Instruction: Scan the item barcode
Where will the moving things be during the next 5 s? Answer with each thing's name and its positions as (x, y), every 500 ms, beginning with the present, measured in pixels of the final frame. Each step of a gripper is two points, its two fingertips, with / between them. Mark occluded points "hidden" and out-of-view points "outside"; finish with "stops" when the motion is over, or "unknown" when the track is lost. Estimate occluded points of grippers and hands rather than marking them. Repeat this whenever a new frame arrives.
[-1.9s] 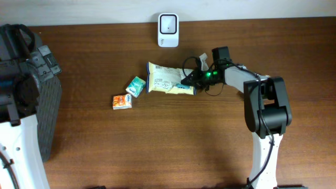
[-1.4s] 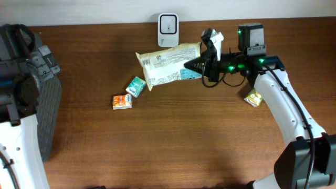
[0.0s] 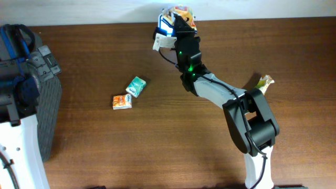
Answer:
pale yellow snack bag: (177, 19) (175, 17) (177, 15) (204, 37) (241, 59) (271, 74) stops
teal tissue pack: (136, 87) (136, 87) (136, 87) (136, 87) (136, 87) (136, 87) (136, 87) (138, 89) (146, 96) (159, 94) (185, 58)
green and yellow pouch: (259, 92) (259, 92) (259, 92) (259, 92) (267, 97) (275, 103) stops
right gripper: (176, 18)/(176, 14) (173, 16)/(171, 12) (175, 14)/(173, 10) (218, 44)/(216, 40) (264, 66)/(262, 60) (270, 76)/(268, 70) (150, 70)/(149, 64) (140, 85)/(138, 81) (149, 94)/(146, 91) (162, 94)/(159, 92) (189, 60)/(187, 58)

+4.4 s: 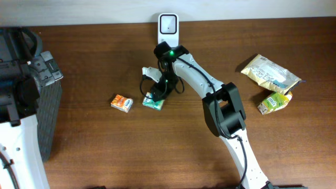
teal tissue pack: (153, 101) (180, 66) (207, 30) hidden hidden hidden (256, 100) stops
orange tissue pack: (122, 103) (122, 103) (122, 103) (122, 103) (122, 103) (122, 103) (122, 103) (122, 104) (127, 105) (145, 107) (164, 110)
right gripper: (156, 100)/(153, 99) (184, 67)/(181, 65) (211, 33)/(209, 31) outside outside outside (259, 84)/(257, 79) (188, 97)/(184, 93) (120, 111)/(115, 107) (138, 110)/(133, 110) (157, 110)/(152, 112)

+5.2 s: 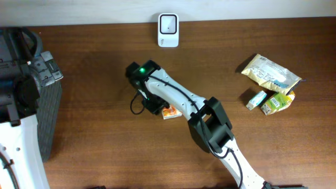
orange tissue pack: (172, 111) (174, 110) (179, 108) (173, 102) (170, 99) (173, 87) (177, 59) (174, 43) (166, 53) hidden hidden
right gripper: (164, 110)/(159, 113) (176, 107)/(167, 112) (192, 98)/(184, 96) (180, 99)/(174, 96) (173, 100)/(170, 96) (178, 89)/(175, 85) (181, 62)/(180, 60) (179, 46)/(177, 44) (172, 50)/(170, 48) (176, 20)/(174, 18) (177, 20)/(174, 18)

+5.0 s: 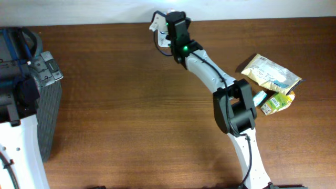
orange tissue pack: hidden hidden (195, 85) (257, 84) (272, 84) stops
left gripper: outside outside outside outside outside outside outside outside (48, 55)/(96, 54) (69, 103)/(106, 102) (76, 118)/(110, 116)
right gripper: (177, 20)/(174, 18) (154, 55)/(150, 53) (187, 80)/(182, 78) (255, 80)/(252, 76) (268, 87)/(265, 77) (253, 99)/(263, 90) (232, 114)/(262, 110) stops

